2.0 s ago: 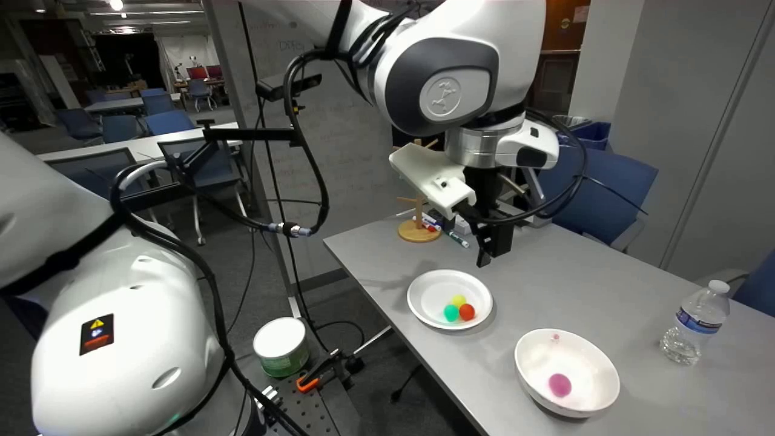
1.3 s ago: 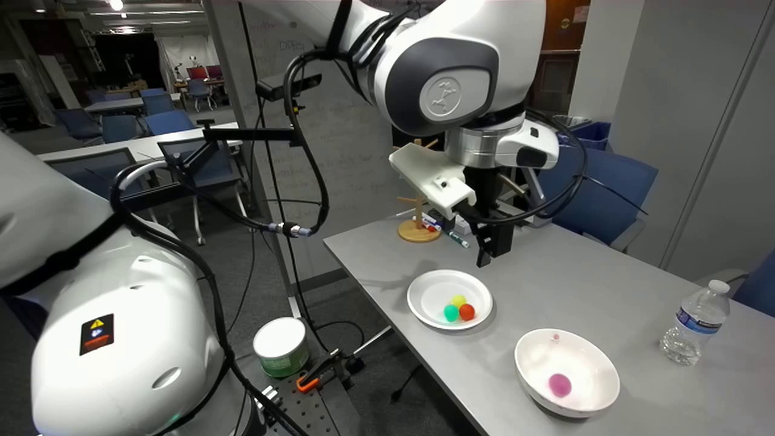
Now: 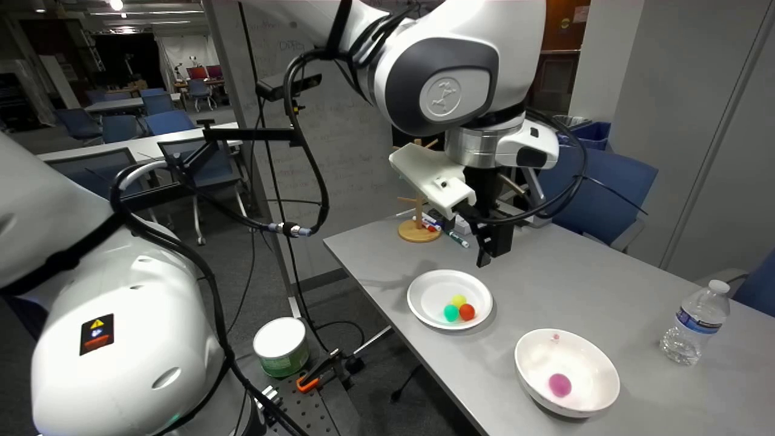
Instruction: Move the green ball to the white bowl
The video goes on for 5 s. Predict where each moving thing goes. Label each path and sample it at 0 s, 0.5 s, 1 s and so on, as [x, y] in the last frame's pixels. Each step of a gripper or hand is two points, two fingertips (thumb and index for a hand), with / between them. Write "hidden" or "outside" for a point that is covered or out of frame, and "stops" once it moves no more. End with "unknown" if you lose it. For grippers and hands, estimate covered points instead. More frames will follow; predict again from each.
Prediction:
gripper: [483, 264]/[451, 232] [483, 264]/[451, 232] [483, 264]/[451, 232] [476, 296]/[445, 264] [474, 304]/[443, 273] [454, 290]/[423, 265] [447, 286]/[414, 266] [446, 284]/[414, 265] [451, 298]/[417, 282] [460, 308]/[426, 295] [465, 313]/[433, 300]

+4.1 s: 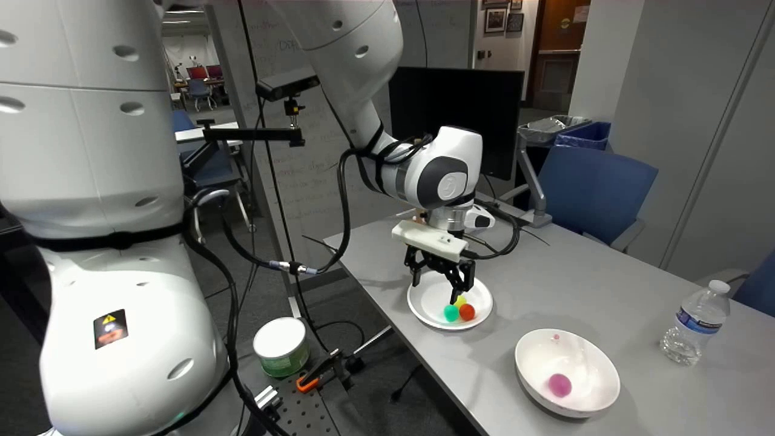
human hand: outside outside [53, 242]/[33, 265] [61, 241]/[41, 263] [21, 223]/[51, 248] [7, 210]/[17, 230] outside outside outside outside outside
gripper: [452, 301]/[418, 285] [461, 309]/[427, 296] [466, 315]/[433, 301] [468, 320]/[437, 306] [467, 321]/[438, 306] [463, 315]/[436, 301] [458, 311]/[432, 298] [462, 314]/[435, 301] [463, 317]/[436, 304] [457, 321]/[436, 311] [452, 321]/[439, 314]

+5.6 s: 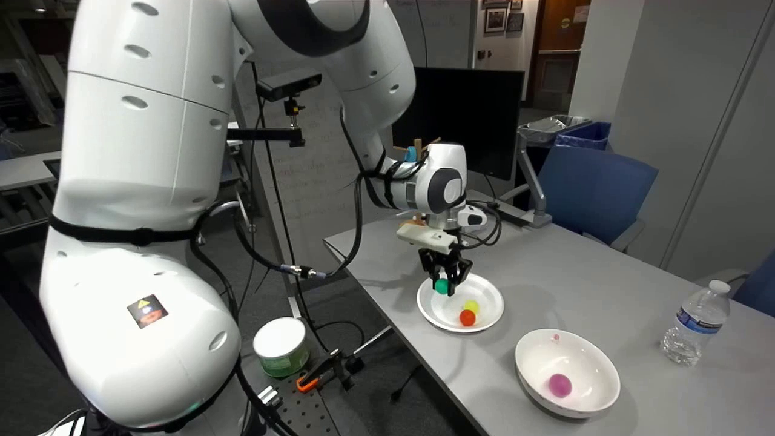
green ball: [442, 286] [479, 274] [511, 263] [511, 265] [545, 291] [569, 323] [575, 340] [580, 345] [567, 361] [567, 367] [568, 371]
gripper: [450, 294]/[437, 289] [485, 273]/[470, 267] [523, 272]/[506, 265] [521, 273]/[504, 266] [556, 295]/[537, 286] [584, 343]/[564, 330] [587, 353]/[568, 340] [591, 359]/[572, 345] [599, 364]/[572, 344] [609, 368]/[568, 337] [610, 355]/[570, 325]

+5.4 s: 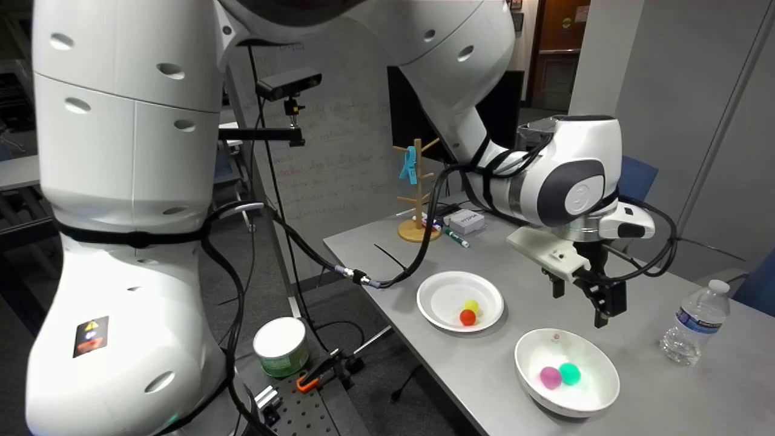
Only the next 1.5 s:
pink ball: [550, 378] [563, 391] [550, 385] [553, 388]
gripper: [600, 326]/[561, 299] [574, 300]/[535, 276] [554, 291]/[517, 268] [554, 293]/[518, 270]

